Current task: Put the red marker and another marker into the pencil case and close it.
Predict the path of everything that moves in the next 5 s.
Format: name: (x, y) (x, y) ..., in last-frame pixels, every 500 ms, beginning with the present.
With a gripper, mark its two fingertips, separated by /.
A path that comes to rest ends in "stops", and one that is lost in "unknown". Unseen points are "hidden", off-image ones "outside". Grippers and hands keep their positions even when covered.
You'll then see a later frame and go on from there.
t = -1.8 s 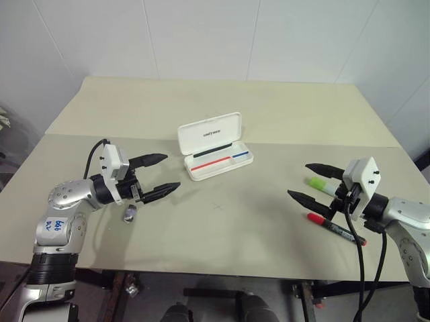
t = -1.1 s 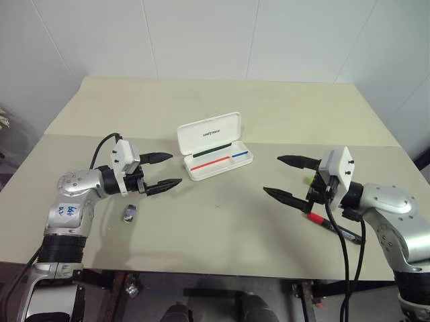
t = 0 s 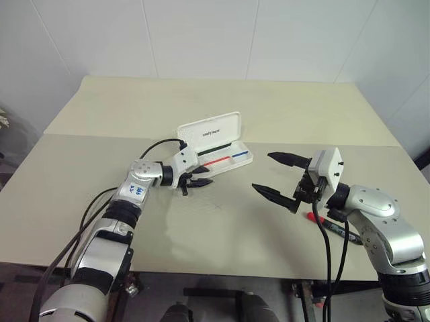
white pencil case: (214, 146) (218, 148) (222, 150) (238, 175) (244, 187) (244, 191) stops
red-capped black marker: (337, 229) (337, 229) (337, 229) (337, 229) (337, 229) (337, 229) (337, 229) (337, 229) (332, 224) (313, 204) (270, 201)
left gripper: (210, 170)/(213, 181) (210, 174)/(213, 182) (210, 177)/(213, 182) (216, 203)/(217, 208) (220, 213)/(221, 219) (224, 210)/(222, 235) (211, 199)/(207, 230) (188, 189)/(183, 222) (181, 183)/(176, 217) (178, 184)/(173, 216) (181, 187)/(177, 219)
right gripper: (267, 154)/(252, 184) (274, 153)/(259, 183) (281, 152)/(267, 182) (307, 167)/(290, 194) (309, 170)/(291, 197) (307, 169)/(289, 195) (315, 187)/(300, 211) (329, 210)/(318, 231) (326, 216)/(322, 225) (309, 199)/(306, 207) (265, 196)/(263, 204)

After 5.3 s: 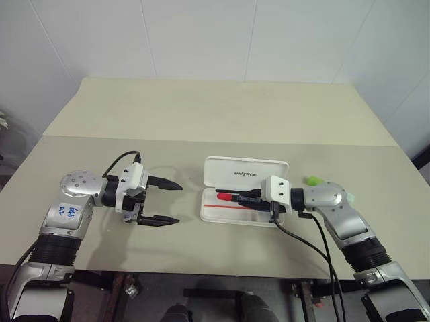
green-capped highlighter: (330, 188) (330, 188) (330, 188) (329, 188) (325, 187) (326, 185) (324, 183) (279, 198) (232, 204) (221, 210) (222, 213)
left gripper: (183, 188)/(179, 221) (185, 187)/(183, 219) (189, 186)/(186, 218) (196, 184)/(191, 217) (199, 184)/(194, 218) (198, 184)/(194, 219) (199, 185)/(194, 219) (191, 192)/(185, 226) (181, 199)/(174, 233) stops
right gripper: (239, 194)/(237, 202) (236, 179)/(234, 209) (262, 181)/(257, 213) (325, 176)/(313, 198) (322, 174)/(311, 190) (322, 179)/(314, 187) (320, 174)/(313, 184) (273, 188)/(269, 202) (225, 194)/(222, 209) (213, 202)/(211, 216) (214, 205)/(213, 219)

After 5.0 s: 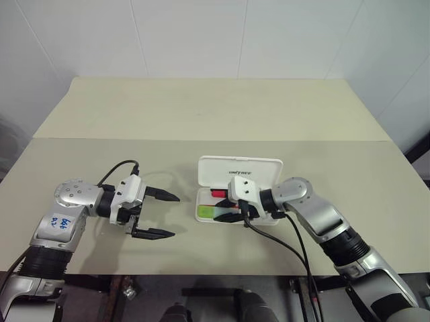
small purple-grey eraser: (130, 214) (130, 214) (130, 214) (130, 214) (133, 213) (145, 206) (189, 189) (231, 196) (256, 204) (272, 212) (270, 215)
left gripper: (180, 200)/(175, 234) (168, 191)/(172, 221) (153, 179)/(169, 205) (127, 200)/(152, 213) (128, 206)/(146, 212) (147, 201)/(152, 205) (193, 184)/(196, 191) (235, 191)/(237, 200) (260, 199)/(262, 208) (277, 207)/(279, 218) (280, 204)/(281, 230)
right gripper: (214, 205)/(213, 219) (228, 199)/(229, 224) (247, 192)/(249, 228) (280, 174)/(275, 206) (283, 174)/(277, 205) (286, 177)/(279, 207) (303, 184)/(293, 212) (315, 189)/(301, 216) (318, 187)/(302, 214) (320, 186)/(302, 213) (316, 184)/(298, 211)

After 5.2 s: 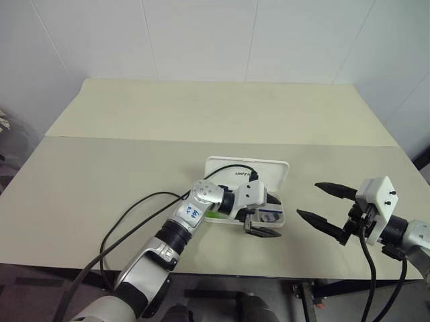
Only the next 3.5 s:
white pencil case: (244, 191) (244, 191) (244, 191) (244, 191) (245, 200) (246, 207) stops
left gripper: (281, 203)/(282, 235) (239, 193)/(241, 216) (190, 172)/(192, 178) (196, 156)/(197, 158) (211, 174)/(211, 177) (221, 197)/(221, 200) (226, 202)/(226, 205) (226, 202)/(226, 205)
right gripper: (314, 184)/(296, 210) (311, 180)/(294, 206) (305, 175)/(291, 200) (305, 174)/(292, 199) (307, 176)/(293, 201) (309, 180)/(294, 204) stops

